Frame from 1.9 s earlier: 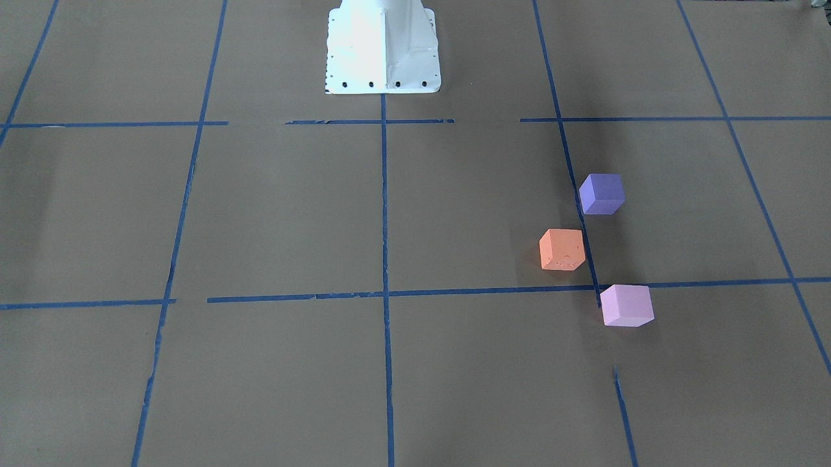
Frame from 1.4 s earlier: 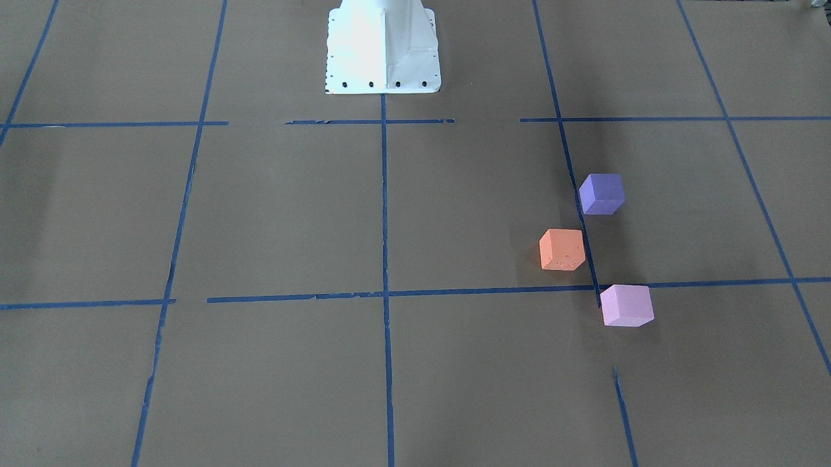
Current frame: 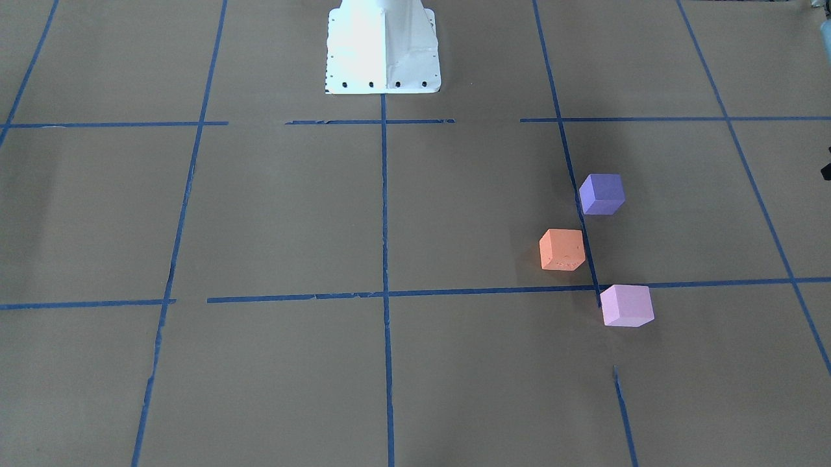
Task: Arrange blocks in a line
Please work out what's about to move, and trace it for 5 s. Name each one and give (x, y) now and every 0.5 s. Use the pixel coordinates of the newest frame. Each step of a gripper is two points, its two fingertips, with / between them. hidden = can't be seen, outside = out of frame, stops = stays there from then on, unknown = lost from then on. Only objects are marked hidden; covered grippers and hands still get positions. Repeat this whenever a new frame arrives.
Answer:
robot's left gripper: outside/(825, 175) (769, 221)/(718, 211) (633, 228)/(587, 218) (593, 223)/(549, 218) (592, 230)/(548, 228) (590, 233)/(547, 234) (591, 239)/(548, 240) (584, 241)/(542, 242) (582, 244)/(540, 245) (577, 247)/(539, 247) (567, 249)/(539, 249)

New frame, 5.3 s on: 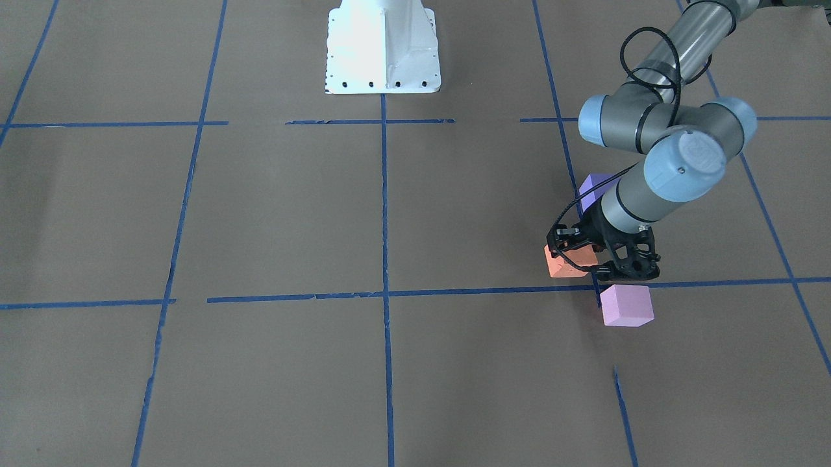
orange block: (570, 257) (604, 254) (638, 250) (647, 250) (636, 251) (625, 252) (620, 249) (617, 247) stops
robot's left gripper: (579, 252)/(551, 252) (650, 247)/(619, 245) (666, 243)/(637, 242) (659, 255)/(631, 253) (639, 252)/(612, 250) (633, 249)/(607, 248) (629, 246)/(603, 244) (627, 244)/(601, 242) (627, 243)/(598, 241) (635, 241)/(593, 239) (634, 237)/(591, 237)

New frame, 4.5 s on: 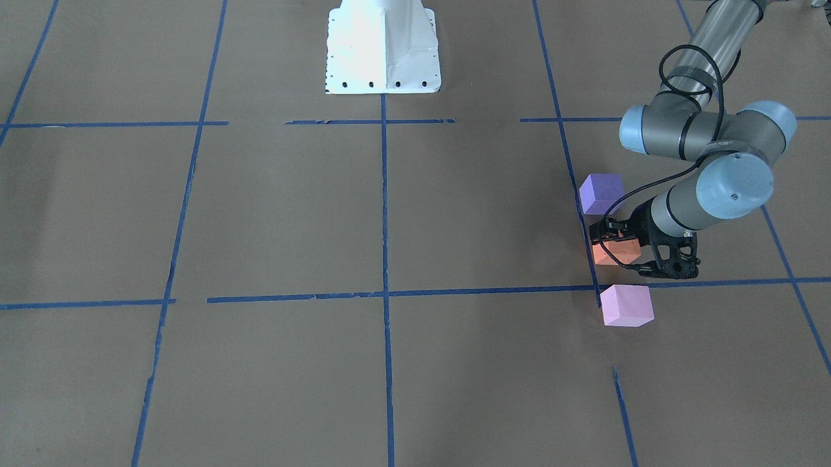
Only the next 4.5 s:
robot's left gripper: (635, 241)/(594, 239) (633, 237)/(591, 237) (638, 233)/(595, 233) (700, 225)/(653, 223) (797, 211)/(745, 209) outside/(802, 181) outside/(806, 169) outside/(822, 156) outside outside

